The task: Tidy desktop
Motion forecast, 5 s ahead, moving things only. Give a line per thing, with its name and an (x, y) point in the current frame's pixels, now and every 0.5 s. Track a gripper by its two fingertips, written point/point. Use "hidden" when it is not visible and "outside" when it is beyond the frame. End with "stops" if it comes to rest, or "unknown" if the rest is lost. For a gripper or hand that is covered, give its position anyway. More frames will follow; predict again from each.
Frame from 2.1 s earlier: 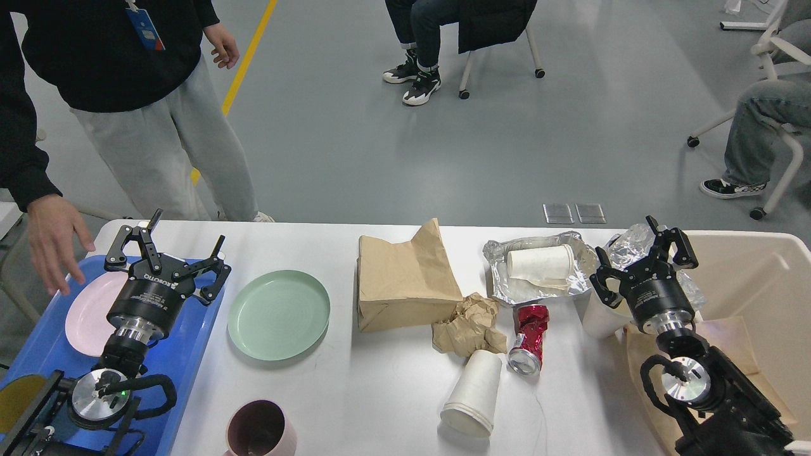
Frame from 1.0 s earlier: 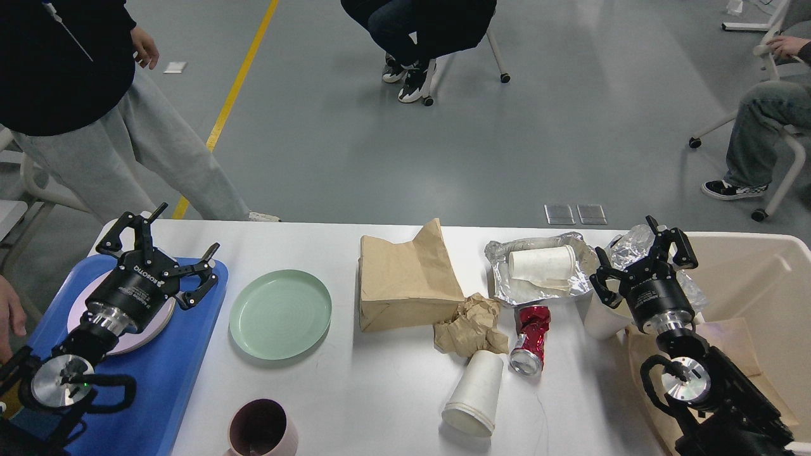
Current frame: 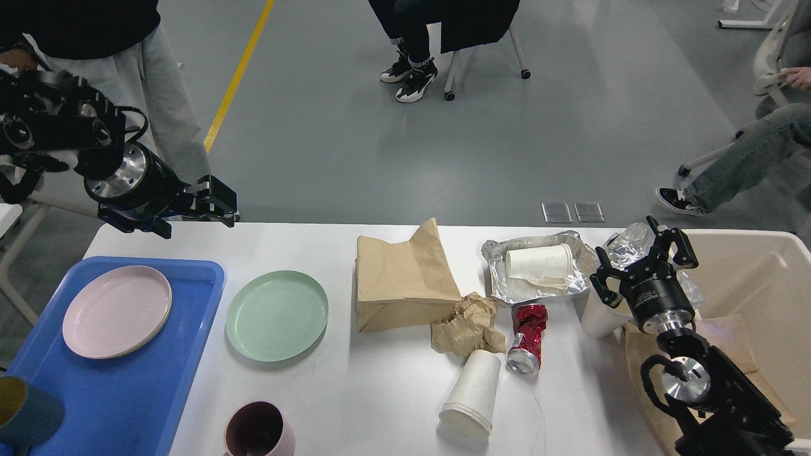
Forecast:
pink mug: (261, 432) (261, 432) (261, 432) (261, 432) (261, 432) (261, 432) (261, 432) (251, 432) (216, 379) (161, 325) (86, 344)
robot's left gripper: (227, 217)/(170, 228) (238, 241)/(160, 238) (218, 291)/(139, 296) (235, 390)/(173, 401) (258, 428)/(204, 435) (256, 425)/(218, 428) (238, 433)/(226, 433) (227, 435)/(227, 435) (187, 389)/(187, 389) (151, 318)/(151, 318) (52, 342)/(52, 342)

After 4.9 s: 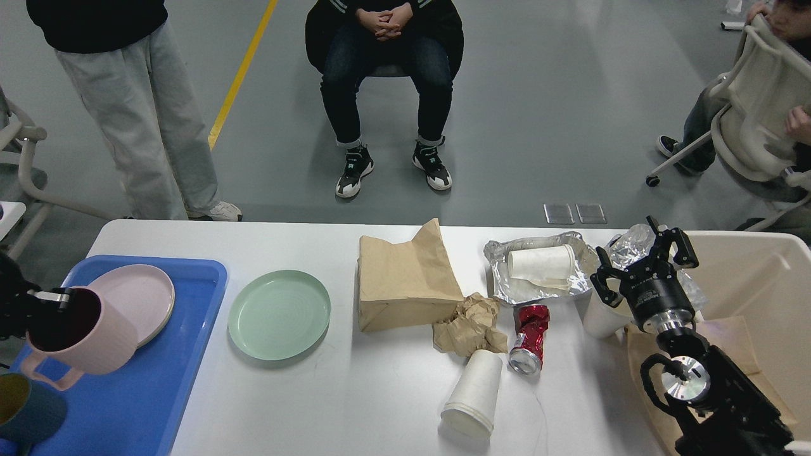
pink mug: (81, 334) (108, 382) (107, 406) (115, 410) stops
robot's left gripper: (68, 334)/(68, 334) (85, 383)/(85, 383) (85, 411)/(83, 411) (116, 408)/(62, 422) (99, 396)/(36, 416) (172, 270)/(105, 286) (257, 246)/(187, 266) (278, 266)/(229, 295) (272, 317)/(242, 358) (268, 334)/(248, 370) (263, 351)/(253, 370)

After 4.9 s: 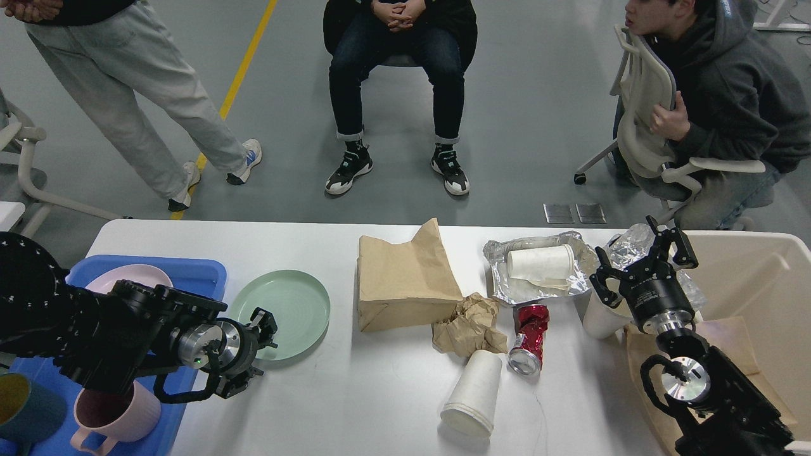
green plate: (279, 315) (282, 316) (284, 309) (275, 273) (233, 235) (108, 252) (89, 293) (110, 297) (116, 300) (122, 304) (127, 308)
robot's left gripper: (267, 348)/(255, 370) (255, 361)/(255, 361) (255, 360)/(255, 360) (242, 318)/(242, 318) (204, 283)/(204, 283) (60, 297)/(60, 297) (43, 335)/(43, 335) (67, 341)/(67, 341) (93, 319)/(68, 356) (98, 313)/(70, 357) (81, 289)/(53, 339)

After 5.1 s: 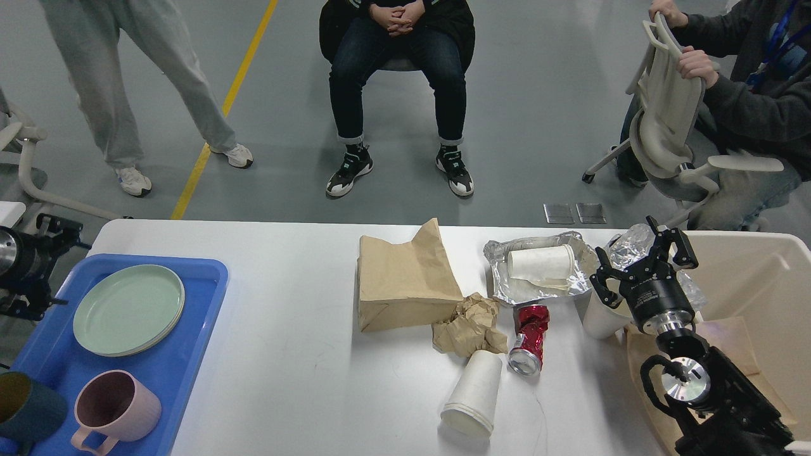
robot's left gripper: (79, 257)/(56, 308) (160, 153)/(195, 195) (153, 192)/(208, 206) (177, 200)/(232, 211) (163, 194)/(217, 215) (142, 212)/(198, 229) stops
robot's right gripper: (647, 211)/(601, 240) (647, 211)/(601, 240) (647, 211)/(601, 240) (647, 211)/(601, 240) (647, 211)/(601, 240) (647, 211)/(601, 240) (647, 211)/(601, 240) (646, 208)/(600, 237) (676, 203)/(627, 230) (673, 208)/(623, 235) (674, 191)/(627, 222)

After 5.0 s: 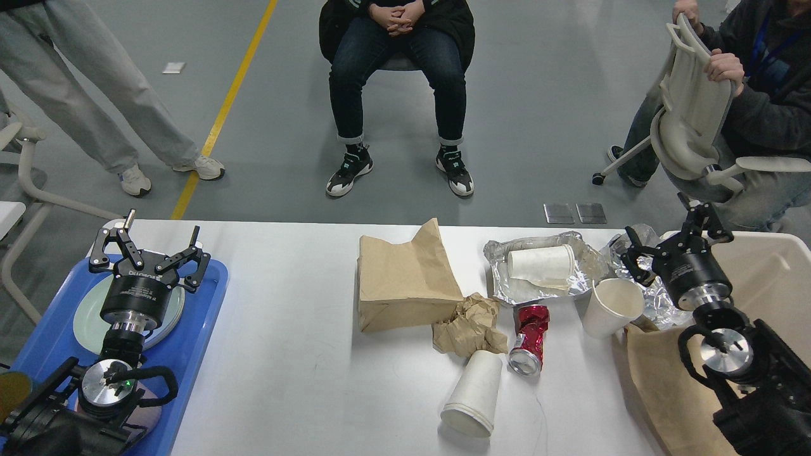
flat brown paper bag: (706, 385) (706, 385) (706, 385) (706, 385) (706, 385) (706, 385) (706, 385) (706, 387) (698, 391) (691, 395) (678, 404)
robot's right gripper: (675, 190)/(628, 221) (686, 168)/(647, 210) (641, 189)/(642, 237) (650, 239)/(704, 259) (707, 278)/(789, 275) (749, 284)/outside (736, 334)/(801, 331) (720, 363)/(777, 361) (693, 384)/(746, 382) (692, 391)/(708, 391) (695, 421)/(695, 421)

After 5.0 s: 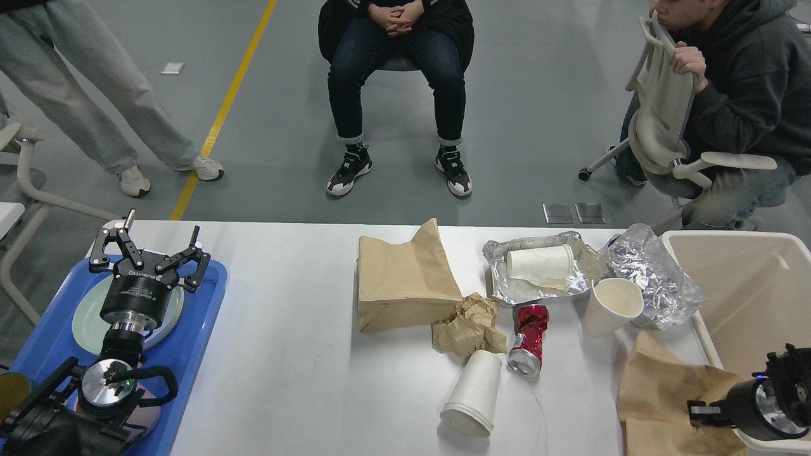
flat brown paper bag: (678, 404) (674, 403) (738, 355) (775, 286) (787, 314) (780, 341) (773, 367) (755, 391) (746, 403) stops
robot's right gripper: (695, 421)/(695, 421) (690, 418)/(690, 418) (754, 375)/(754, 375) outside outside outside (798, 398)/(803, 401) (772, 383)/outside (789, 371)/outside (729, 314)/(805, 319) (634, 257)/(716, 250)

